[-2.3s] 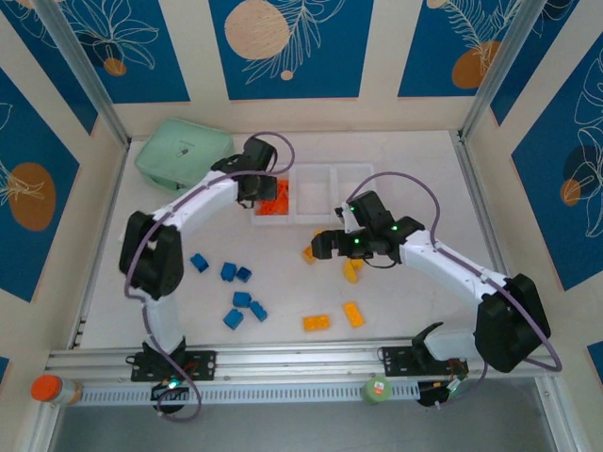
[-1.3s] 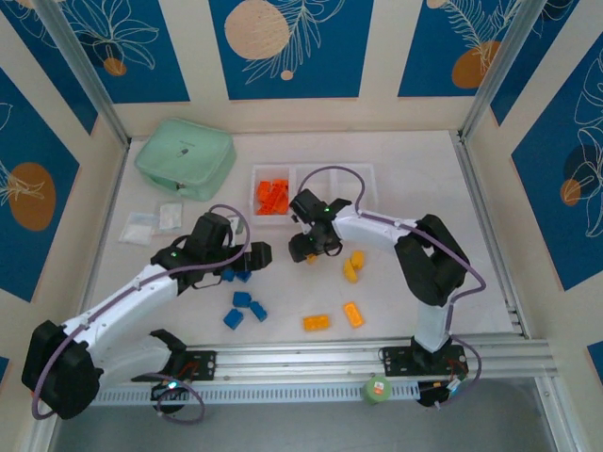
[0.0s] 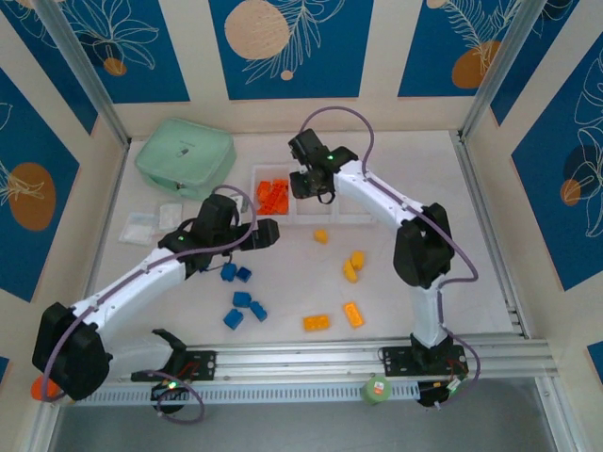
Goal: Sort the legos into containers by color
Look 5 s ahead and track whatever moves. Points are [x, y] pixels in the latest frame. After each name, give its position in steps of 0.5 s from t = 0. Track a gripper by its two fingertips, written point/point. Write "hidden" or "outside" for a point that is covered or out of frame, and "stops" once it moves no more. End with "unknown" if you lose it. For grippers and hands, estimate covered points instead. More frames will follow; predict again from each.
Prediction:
small rounded yellow lego: [321, 236] [321, 236] [321, 236] [321, 236] [321, 236] hidden hidden hidden hidden hidden [308, 204]
robot's left gripper: [246, 235]/[275, 230] [246, 227]/[275, 222] [246, 225]/[275, 220] [253, 233]/[282, 230] [255, 247]/[285, 243] [253, 245]/[283, 241] [253, 244]/[284, 241] [248, 237]/[279, 233] [246, 236]/[276, 231] [249, 237]/[278, 233] [269, 253]/[298, 252]
robot's right gripper: [301, 190]/[310, 188] [307, 180]/[317, 179] [305, 179]/[318, 178] [312, 208]/[330, 205] [315, 235]/[335, 230] [315, 238]/[326, 235] [313, 227]/[322, 225] [310, 190]/[319, 189] [305, 196]/[320, 193] [317, 196]/[335, 194] [343, 250]/[364, 248]

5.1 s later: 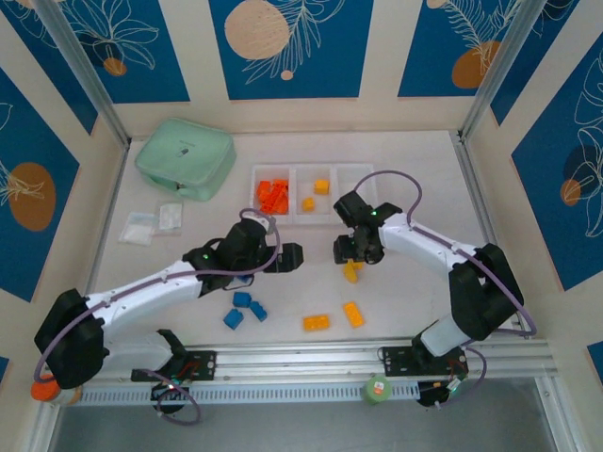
curved yellow lego: [351, 271] [349, 270] [347, 269] [334, 245] [316, 205] [318, 207] stops
medium yellow lego brick: [357, 260] hidden hidden hidden [357, 260] [357, 260] [357, 260] [357, 260] [357, 260] [349, 248] [324, 201]
robot's left gripper: [270, 255]/[299, 254] [272, 256]/[301, 254] [271, 255]/[300, 253] [260, 252]/[291, 250] [247, 241]/[277, 236] [247, 241]/[277, 236] [250, 240]/[279, 235] [268, 250]/[296, 247] [274, 253]/[302, 251] [273, 252]/[301, 250] [253, 241]/[282, 237]
robot's right gripper: [344, 258]/[365, 256] [344, 274]/[359, 272] [345, 276]/[352, 275] [319, 236]/[325, 235] [314, 204]/[320, 203] [313, 201]/[326, 199] [324, 204]/[340, 202] [346, 252]/[368, 252] [350, 256]/[364, 256] [348, 250]/[358, 250] [317, 191]/[326, 190]

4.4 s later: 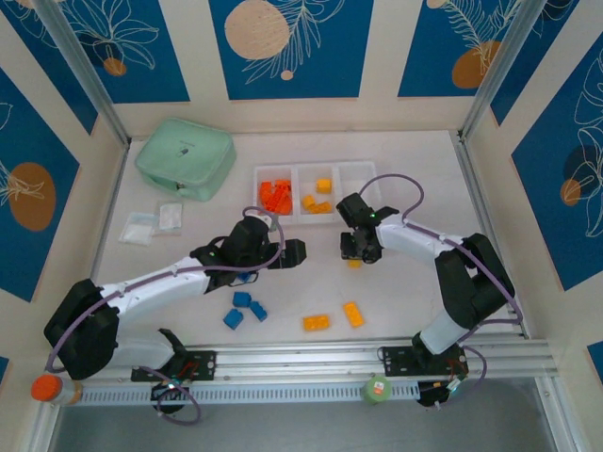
medium yellow lego brick: [354, 259] [328, 208] [311, 183] stops
long yellow lego brick: [353, 315] [353, 315] [353, 315] [353, 315] [353, 315] [353, 315] [353, 315] [353, 311] [349, 294] [340, 264] [330, 231]
robot's left gripper: [274, 253]/[302, 250] [256, 244]/[286, 240] [245, 233]/[274, 226] [243, 233]/[272, 226] [250, 237]/[278, 231] [268, 262]/[297, 260] [266, 272]/[295, 270] [266, 273]/[294, 271] [261, 271]/[291, 270] [245, 255]/[275, 252] [240, 247]/[269, 240]
robot's right gripper: [351, 254]/[361, 254] [323, 198]/[333, 198] [307, 180]/[316, 179] [304, 177]/[319, 176] [321, 196]/[339, 195] [343, 276]/[363, 273] [347, 316]/[367, 312] [349, 319]/[361, 317] [349, 303]/[358, 301] [330, 232]/[339, 231] [318, 192]/[327, 191]

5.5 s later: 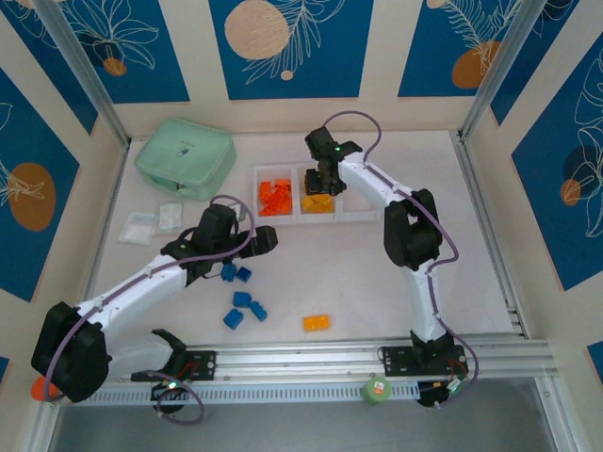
long yellow lego brick: [317, 323] [317, 323] [317, 323] [317, 323] hidden hidden hidden [318, 316] hidden [313, 190] [312, 191]
robot's left gripper: [244, 243]/[272, 237] [245, 241]/[272, 234] [247, 258]/[275, 255] [245, 276]/[272, 273] [240, 281]/[269, 276] [239, 280]/[267, 274] [238, 280]/[267, 274] [237, 279]/[266, 274] [233, 255]/[264, 251] [237, 243]/[267, 238] [237, 241]/[266, 236]
robot's right gripper: [315, 191]/[330, 189] [316, 195]/[334, 193] [317, 261]/[338, 253] [317, 321]/[340, 304] [315, 332]/[339, 314] [313, 317]/[335, 301] [317, 315]/[331, 306] [317, 306]/[326, 301] [315, 215]/[325, 214] [311, 185]/[322, 184] [309, 186]/[326, 182]

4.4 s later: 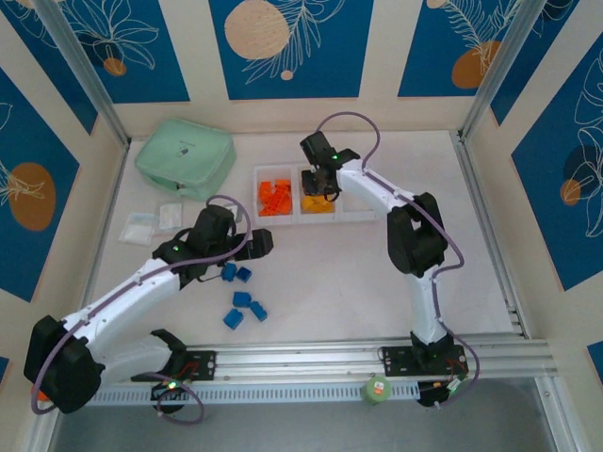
robot's left gripper: [237, 244]/[267, 239] [237, 242]/[267, 237] [231, 241]/[260, 237] [215, 263]/[245, 259] [200, 274]/[232, 267] [197, 277]/[229, 269] [198, 277]/[229, 269] [214, 268]/[244, 262] [246, 249]/[274, 245] [262, 240]/[290, 237] [261, 239]/[290, 236]
robot's right gripper: [312, 188]/[322, 187] [309, 185]/[326, 182] [299, 219]/[320, 212] [269, 285]/[290, 269] [255, 309]/[274, 292] [258, 312]/[270, 301] [263, 309]/[268, 304] [293, 264]/[299, 261] [350, 207]/[357, 207] [355, 188]/[361, 188] [348, 188]/[360, 189]

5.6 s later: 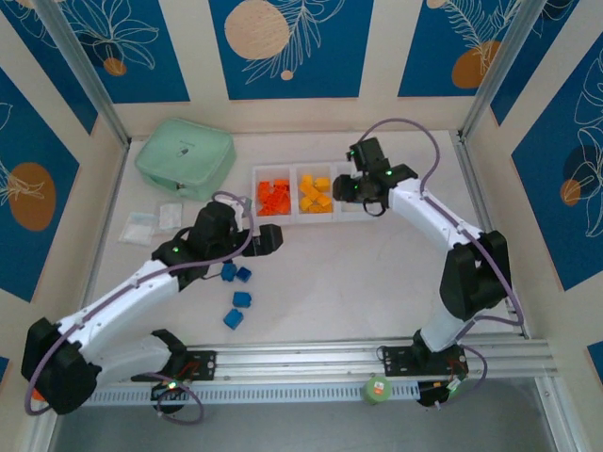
small dark blue lego: [244, 274] [244, 274] hidden hidden hidden hidden hidden hidden [347, 189] [345, 194] [345, 194]
robot's left gripper: [251, 236]/[279, 234] [218, 261]/[248, 257] [200, 272]/[231, 265] [193, 275]/[225, 268] [194, 276]/[226, 269] [201, 273]/[232, 266] [237, 255]/[266, 250] [256, 242]/[284, 237] [257, 241]/[285, 237] [251, 238]/[279, 234] [215, 251]/[247, 247]
robot's right gripper: [340, 192]/[354, 192] [278, 258]/[296, 252] [243, 273]/[264, 263] [237, 277]/[255, 264] [247, 272]/[256, 265] [261, 265]/[269, 260] [333, 211]/[343, 211] [351, 184]/[360, 185] [346, 183]/[360, 183] [344, 178]/[361, 179] [282, 240]/[303, 235]

